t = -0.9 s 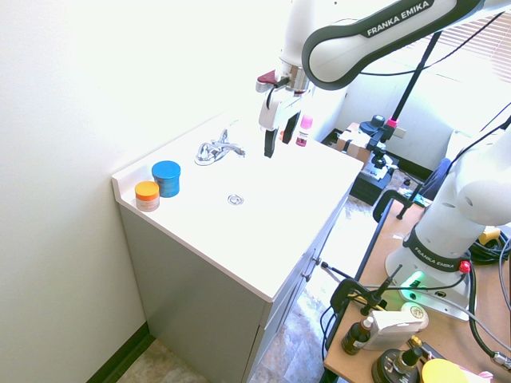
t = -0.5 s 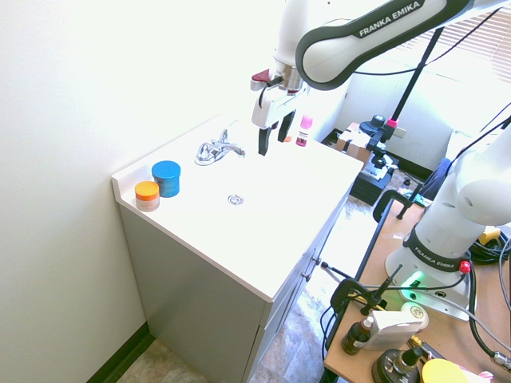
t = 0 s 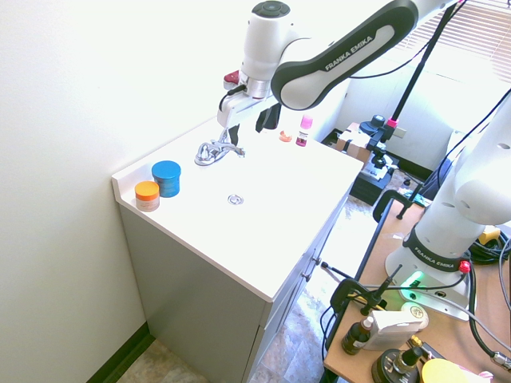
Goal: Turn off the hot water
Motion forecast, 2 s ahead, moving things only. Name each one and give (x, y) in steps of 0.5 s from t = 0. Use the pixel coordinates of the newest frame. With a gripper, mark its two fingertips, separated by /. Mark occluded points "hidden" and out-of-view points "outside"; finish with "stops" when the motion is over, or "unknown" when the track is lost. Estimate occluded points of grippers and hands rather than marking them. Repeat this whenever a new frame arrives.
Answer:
robot gripper with black fingers: (235, 145)/(259, 132) (222, 144)/(246, 131) (216, 147)/(240, 134) (208, 155)/(232, 143) (212, 154)/(236, 141)

